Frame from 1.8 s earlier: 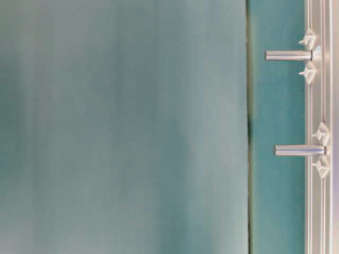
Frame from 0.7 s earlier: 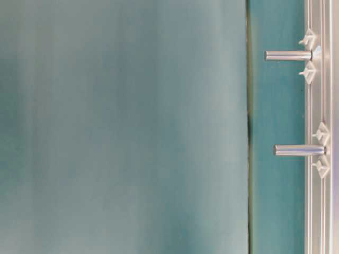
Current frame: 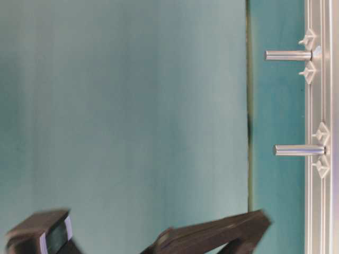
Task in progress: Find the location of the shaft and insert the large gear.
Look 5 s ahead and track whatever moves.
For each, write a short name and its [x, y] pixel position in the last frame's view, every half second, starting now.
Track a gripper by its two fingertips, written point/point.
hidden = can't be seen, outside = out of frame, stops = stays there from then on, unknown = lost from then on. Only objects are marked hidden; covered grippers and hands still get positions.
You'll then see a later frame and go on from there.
robot's left gripper: [251, 216]/[252, 218] [305, 196]/[307, 197] [334, 191]/[337, 192] outside outside [338, 179]/outside outside outside outside outside outside

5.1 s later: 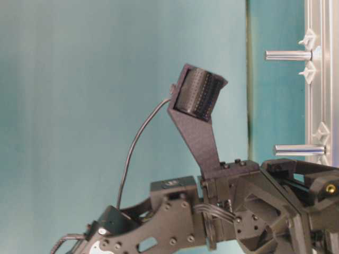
large blue gear: hidden [338, 158] [308, 136] [272, 101] [260, 78] [258, 61] [255, 49] [265, 51] [265, 53] stops
robot's left gripper: outside [334, 151]/outside [266, 120]/[293, 129] [234, 84]/[254, 89] [227, 64]/[246, 68] [228, 50]/[247, 51] [229, 43]/[246, 44] [239, 45]/[257, 46] [239, 48]/[258, 48] [237, 53]/[255, 53] [237, 52]/[254, 52]

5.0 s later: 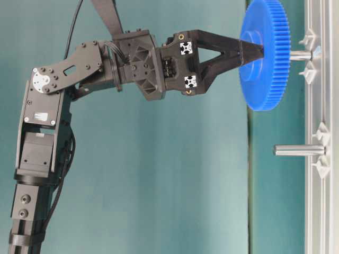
large blue gear: [265, 54] [265, 54] [265, 54] [265, 54] [265, 54] [265, 54] [265, 54] [266, 54] [288, 54] [301, 54] [301, 54]
robot's left gripper: [237, 52]/[254, 52] [238, 50]/[256, 50] [239, 48]/[260, 48] [230, 41]/[251, 40] [217, 37]/[235, 34] [216, 37]/[234, 34] [197, 42]/[211, 37] [205, 48]/[222, 44] [232, 56]/[252, 50] [229, 63]/[248, 57] [233, 57]/[252, 52]

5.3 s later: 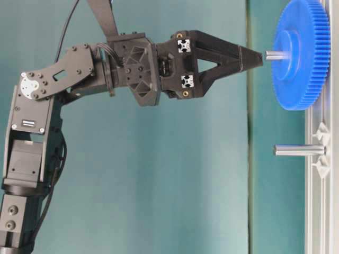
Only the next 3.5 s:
robot's left gripper: [236, 57]/[256, 50] [208, 50]/[223, 42] [204, 49]/[219, 42] stops

